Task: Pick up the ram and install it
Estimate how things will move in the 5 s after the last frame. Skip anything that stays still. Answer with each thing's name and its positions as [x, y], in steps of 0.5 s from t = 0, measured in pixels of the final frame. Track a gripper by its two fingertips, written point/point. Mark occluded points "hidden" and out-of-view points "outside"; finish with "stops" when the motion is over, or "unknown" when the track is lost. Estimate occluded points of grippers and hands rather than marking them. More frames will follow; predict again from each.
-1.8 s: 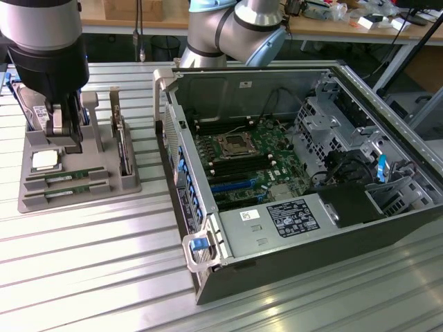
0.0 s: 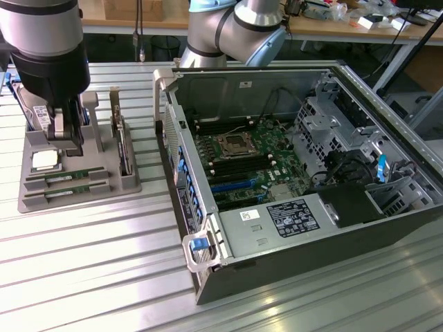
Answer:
gripper: [78, 144]/[77, 153] [78, 145]/[77, 154] [78, 146]/[78, 155] [78, 146]/[78, 156] [79, 147]/[78, 157] [79, 148]/[79, 158] [79, 149]/[79, 159] [80, 150]/[79, 160] [80, 153]/[80, 162] stops

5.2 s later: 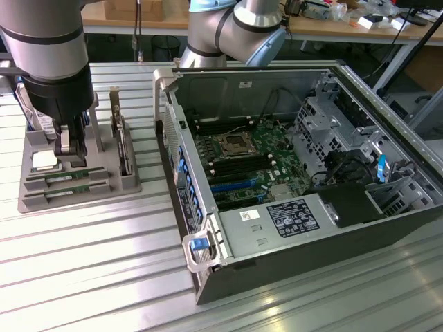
gripper: [81, 155]/[81, 165] [82, 156]/[81, 166] [82, 157]/[82, 167] [82, 158]/[82, 168] [83, 159]/[82, 169] [83, 160]/[83, 170] [83, 161]/[83, 170] [84, 162]/[83, 172] [83, 164]/[83, 173] stops

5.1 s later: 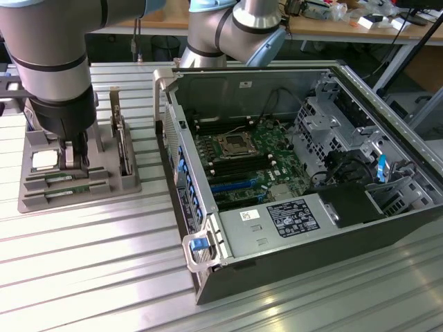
gripper: [84, 166]/[84, 176] [84, 168]/[84, 177] [84, 169]/[84, 178] [85, 170]/[85, 179] [85, 171]/[85, 180] [85, 172]/[85, 182] [86, 174]/[86, 183] [86, 175]/[86, 184] stops

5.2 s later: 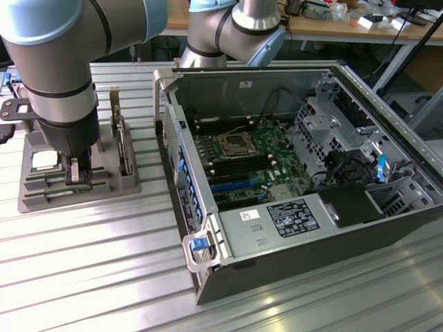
gripper: [87, 178]/[87, 187] [88, 179]/[87, 188] [88, 180]/[88, 189] [88, 181]/[88, 190] [88, 181]/[88, 190] [89, 182]/[88, 191] [87, 184]/[87, 193] [82, 184]/[82, 193] [79, 185]/[79, 194] [73, 186]/[73, 195] [70, 186]/[70, 195]

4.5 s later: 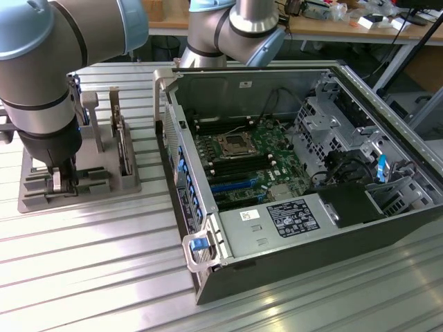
gripper: [73, 186]/[73, 195] [70, 186]/[70, 195] [70, 189]/[70, 192] [70, 190]/[70, 191] [70, 189]/[70, 191] [69, 189]/[69, 190] stops

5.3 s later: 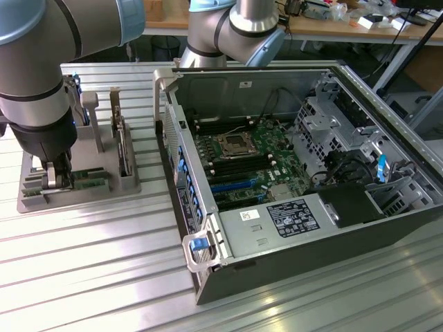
green RAM stick: [64, 187] [64, 187] [64, 186] [63, 185] [63, 184] [62, 182] [62, 181] stops
gripper: [68, 186]/[68, 187] [68, 186]/[68, 187] [68, 185]/[68, 186] [67, 184]/[67, 185] [67, 182]/[67, 184] [66, 180]/[66, 182] [66, 179]/[66, 181] [65, 179]/[65, 180] stops

